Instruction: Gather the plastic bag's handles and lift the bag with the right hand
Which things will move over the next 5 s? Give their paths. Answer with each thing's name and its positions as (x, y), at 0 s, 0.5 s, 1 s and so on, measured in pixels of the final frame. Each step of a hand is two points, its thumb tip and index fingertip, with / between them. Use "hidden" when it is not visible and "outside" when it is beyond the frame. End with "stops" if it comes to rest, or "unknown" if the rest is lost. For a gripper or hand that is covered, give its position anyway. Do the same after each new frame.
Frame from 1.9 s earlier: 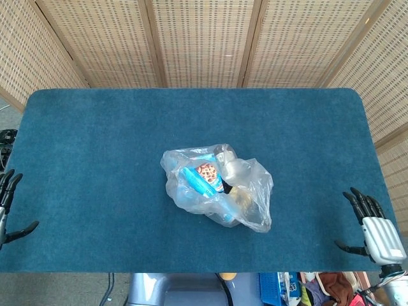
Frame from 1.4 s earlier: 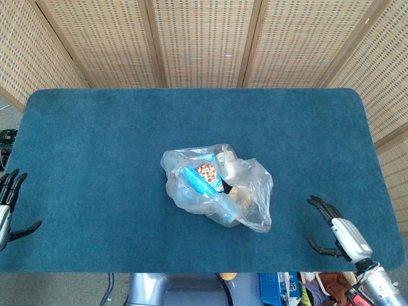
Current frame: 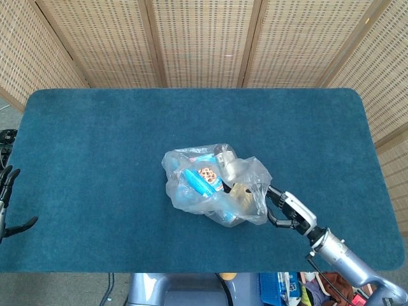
clear plastic bag of groceries: (216, 185) (213, 185) (213, 186) (212, 186) (209, 185) (209, 185) (207, 185) (205, 185) (201, 185) stops
left robot hand: (38, 217)/(20, 170) (38, 217)/(20, 170) (37, 217)/(18, 169) (37, 217)/(18, 169) (37, 217)/(19, 169) (38, 217)/(19, 168) (37, 215)/(18, 167) (38, 212)/(19, 163) (57, 192)/(43, 142) (96, 175)/(93, 125) (123, 174)/(125, 126)
right robot hand: (267, 208)/(247, 191) (264, 213)/(239, 198) (248, 217)/(227, 200) (236, 219)/(218, 205) (224, 217)/(211, 196) (219, 226)/(199, 200) (206, 214)/(187, 189) (205, 184)/(190, 172) (208, 171)/(188, 166) (205, 169)/(187, 162) (195, 177)/(184, 159)

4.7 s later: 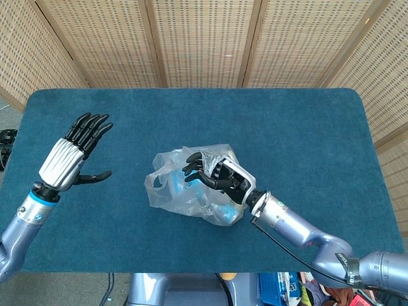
left robot hand: (112, 172)/(113, 124) (133, 175)/(136, 128) (147, 177)/(152, 129) (157, 178)/(158, 131) (164, 178)/(167, 130) (172, 171)/(177, 123) (169, 162)/(181, 116) (157, 162)/(175, 115) (149, 155)/(165, 110) (154, 156)/(175, 114) (163, 158)/(188, 120)
right robot hand: (198, 173)/(186, 161) (193, 180)/(182, 156) (194, 180)/(184, 156) (193, 181)/(183, 156) (191, 182)/(181, 158) (190, 183)/(180, 159) (192, 183)/(183, 159) (196, 180)/(186, 157) (197, 182)/(187, 159) (189, 185)/(179, 162) (181, 185)/(173, 160)

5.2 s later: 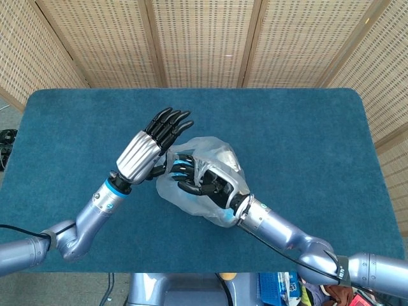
right robot hand: (178, 184)/(172, 156) (172, 186)/(172, 155) (178, 178)/(177, 150) (173, 185)/(175, 156) (169, 186)/(174, 157) (166, 185)/(172, 156) (163, 184)/(170, 156) (160, 179)/(167, 152) (159, 173)/(166, 149) stops

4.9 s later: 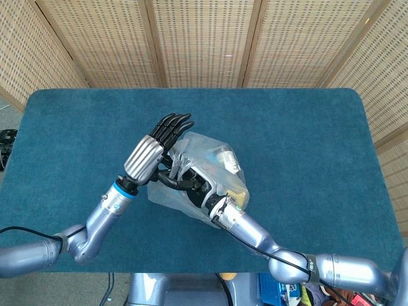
clear plastic bag of groceries: (200, 179) (200, 179) (199, 179) (198, 179) (197, 178) (195, 176) (195, 174) (196, 174) (197, 174) (196, 176) (194, 172)
left robot hand: (171, 165)/(194, 123) (170, 168)/(186, 118) (170, 170)/(182, 116) (167, 161)/(167, 105) (143, 149)/(134, 91) (110, 139)/(86, 77) (82, 141)/(48, 79) (64, 147)/(22, 87) (49, 160)/(9, 102) (32, 177)/(2, 122) (31, 191)/(0, 138)
right robot hand: (158, 173)/(164, 149) (161, 172)/(163, 142) (164, 168)/(164, 136) (165, 166)/(167, 135) (163, 165)/(165, 133) (162, 159)/(164, 127) (163, 151)/(164, 122) (162, 148)/(156, 128) (160, 148)/(156, 137) (163, 152)/(159, 142) (163, 148)/(160, 137)

